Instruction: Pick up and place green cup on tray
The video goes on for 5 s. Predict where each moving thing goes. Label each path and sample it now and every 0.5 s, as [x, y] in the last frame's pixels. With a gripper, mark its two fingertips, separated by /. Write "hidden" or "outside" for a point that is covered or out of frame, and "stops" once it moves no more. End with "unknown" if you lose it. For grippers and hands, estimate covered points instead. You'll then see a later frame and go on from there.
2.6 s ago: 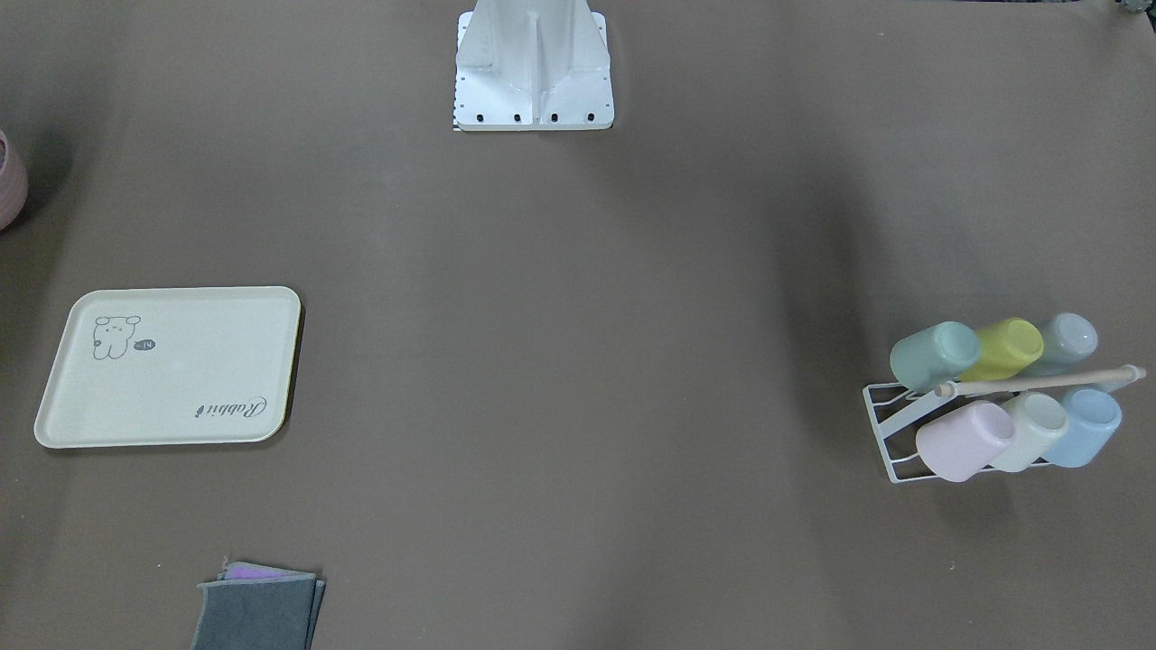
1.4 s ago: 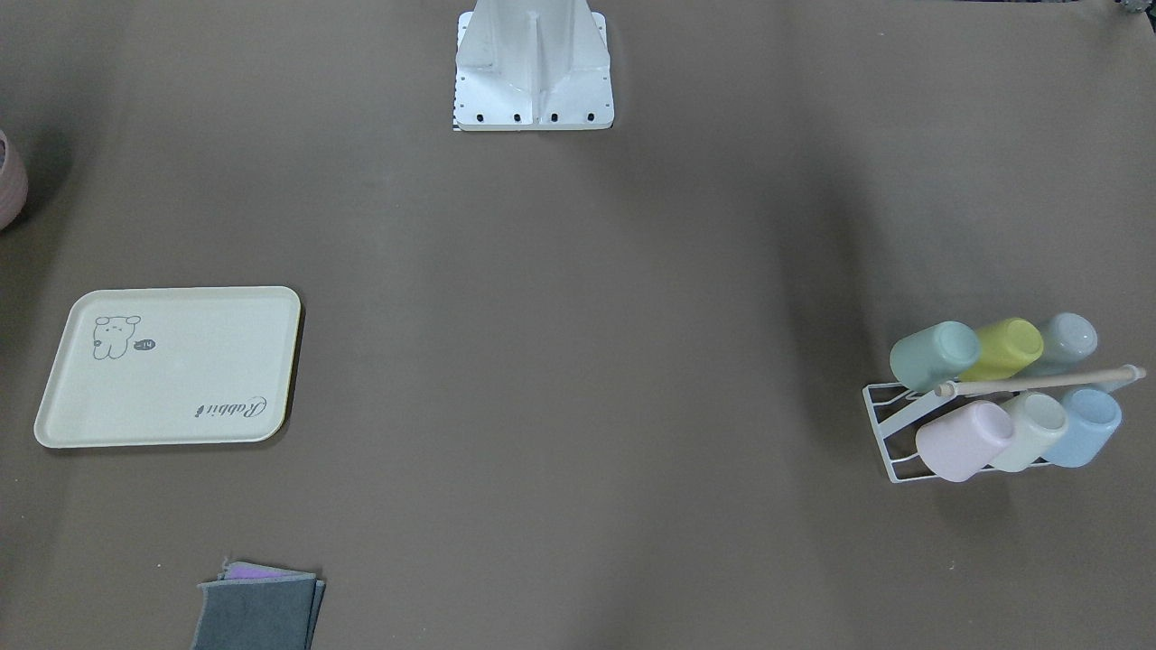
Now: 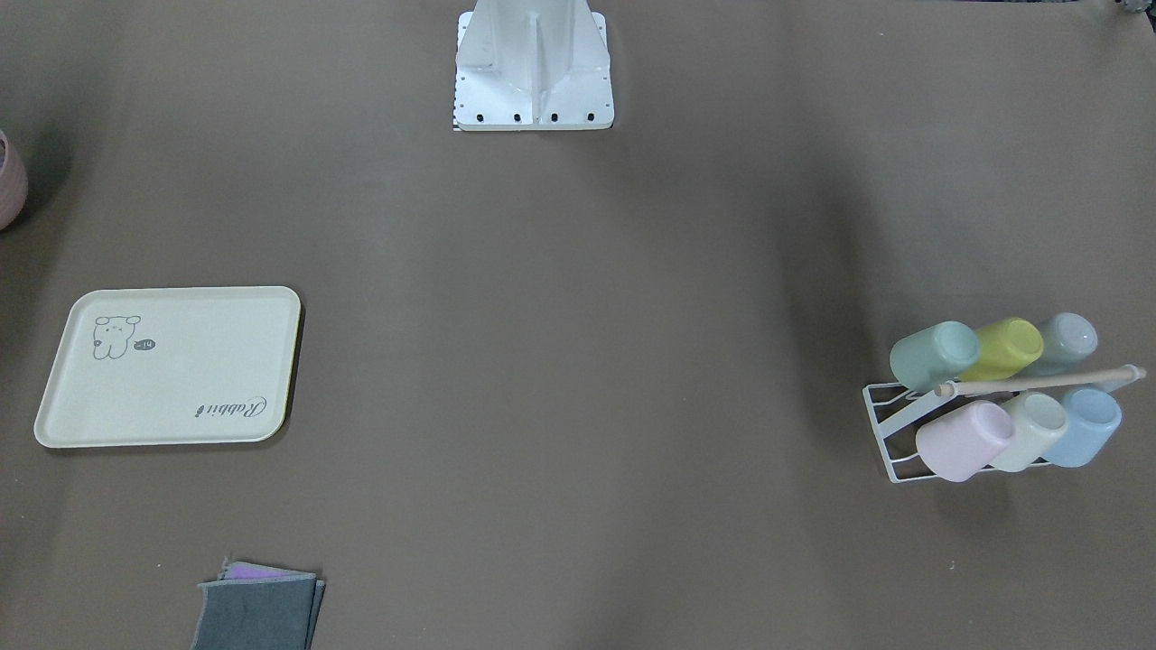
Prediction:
robot's left gripper: outside outside outside [1081, 259]/[992, 244] [1044, 254]/[968, 218] [993, 272]/[959, 234] [978, 276]/[990, 245] [967, 304]/[1008, 277] [930, 315]/[977, 290] [901, 320]/[956, 296] [900, 332]/[957, 307]

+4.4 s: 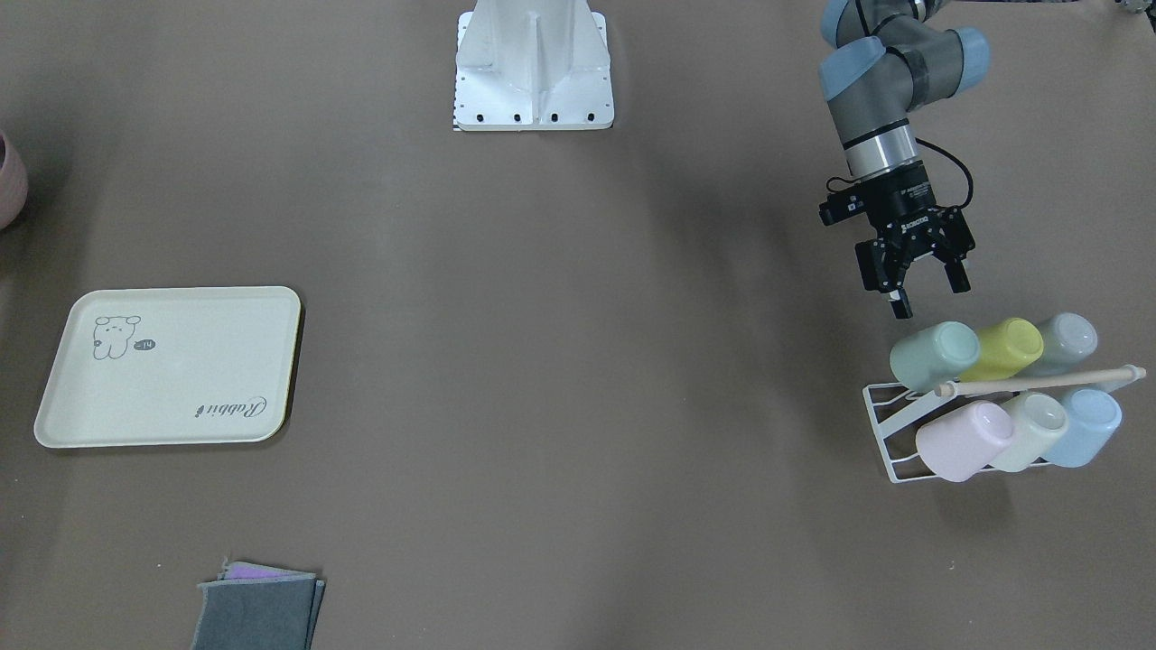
green cup: [936, 354] [936, 354] [936, 354] [937, 354] [938, 354] [939, 354] [937, 357] [934, 359] [938, 356] [946, 349] [965, 328]
white rectangular tray: [170, 367] [170, 367] [170, 367] [170, 367] [170, 367] [170, 367] [171, 366] [176, 366] [190, 376] [221, 383] [304, 386]
robot's left gripper: [908, 317]/[961, 292] [897, 330]/[954, 305] [898, 344]/[954, 319] [902, 363]/[957, 337] [913, 375]/[968, 348] [916, 381]/[970, 354] [909, 385]/[963, 359] [916, 388]/[958, 367] [921, 385]/[964, 367] [925, 377]/[968, 360] [945, 361]/[989, 343]
robot's right gripper: outside outside outside [21, 398]/outside [68, 399]/[14, 408] [83, 402]/[38, 409] [77, 403]/[60, 406] [72, 403]/[67, 404] [74, 406]/[71, 407] [101, 426]/[98, 426] [175, 433]/[172, 433]

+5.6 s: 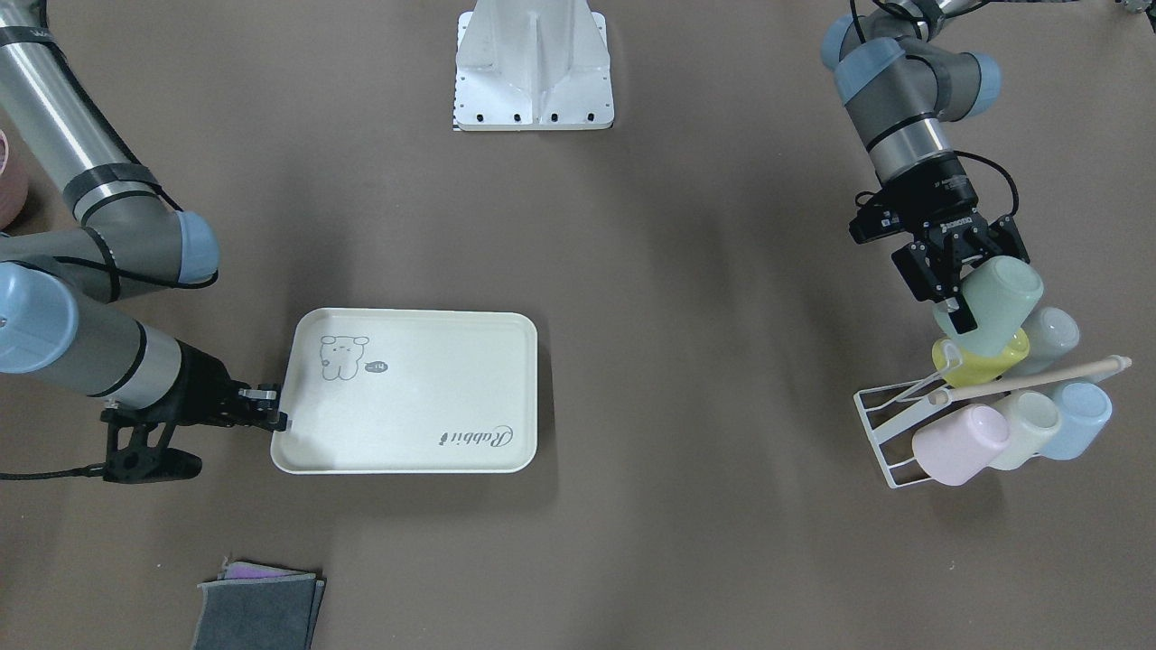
green cup: [988, 303] [998, 267] [915, 254] [823, 244] [756, 263] [689, 282] [630, 298] [591, 307] [554, 317] [553, 330] [549, 331]
white rectangular tray: [406, 390] [500, 377] [535, 363] [563, 349] [560, 344] [556, 339] stops
robot's left gripper: [970, 329]/[1018, 313] [984, 286]/[1023, 286] [937, 265]/[938, 286] [836, 259]/[800, 268] [731, 264]/[694, 243] [666, 296]/[632, 264] [636, 327]/[604, 290] [589, 328]/[560, 287] [563, 342]/[535, 302] [562, 355]/[535, 317] [558, 358]/[532, 321]
robot's right gripper: [291, 425]/[288, 425] [387, 411]/[384, 412] [430, 398]/[427, 399] [454, 382]/[451, 383] [454, 369]/[451, 370] [449, 369]/[446, 369] [454, 369]/[435, 371] [448, 371]/[396, 377] [375, 388]/[316, 389] [310, 409]/[247, 406] [208, 421]/[135, 419]

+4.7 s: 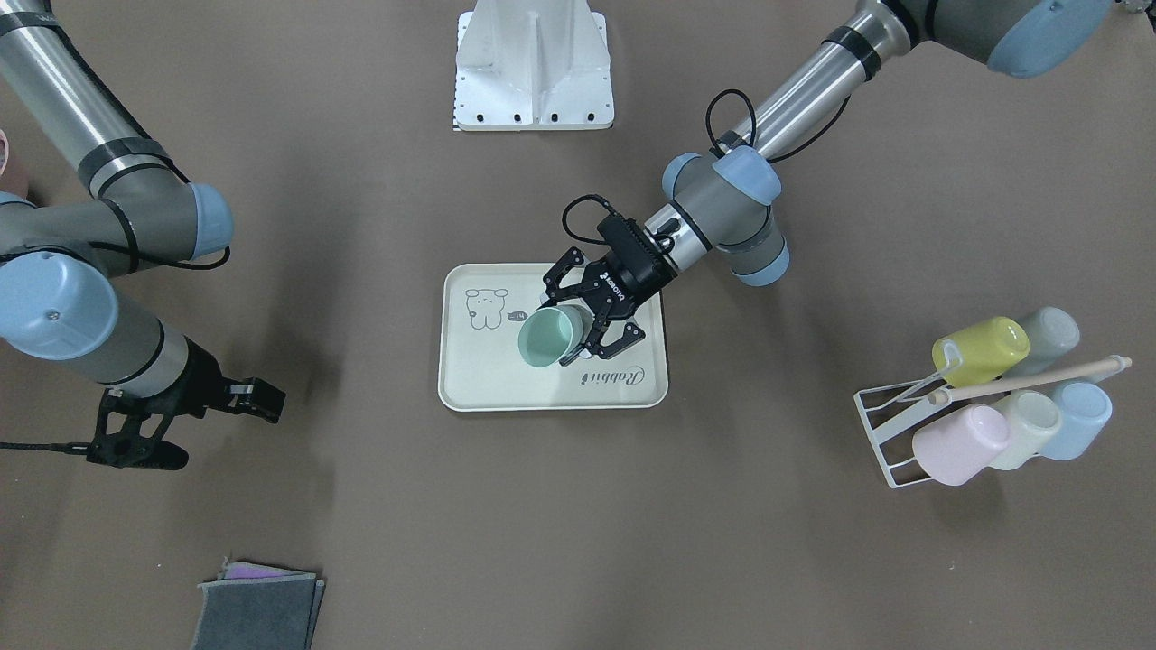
green cup: [553, 334] [547, 330] [542, 327] [544, 323] [545, 320] [560, 311] stops
robot's left gripper: [561, 358]/[534, 320] [555, 354]/[529, 317] [548, 351]/[523, 314] [543, 349]/[519, 312] [551, 350]/[519, 300] [562, 345]/[529, 294] [571, 319]/[537, 266] [530, 268]/[495, 208] [523, 270]/[472, 212] [715, 392]/[636, 356] [992, 401]/[884, 379]
robot's right gripper: [283, 416]/[217, 413] [173, 419]/[98, 418] [42, 402]/outside outside outside outside stops

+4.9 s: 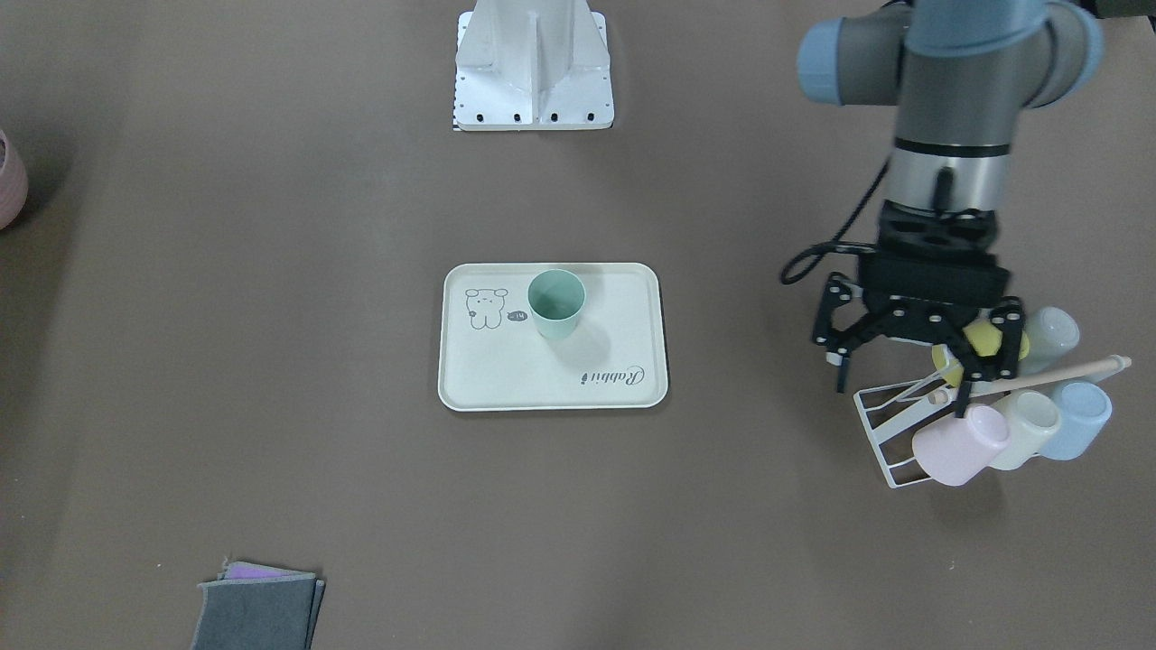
robot's left gripper: [951, 407]/[846, 385] outside/[1066, 349] outside outside outside outside outside outside outside outside outside

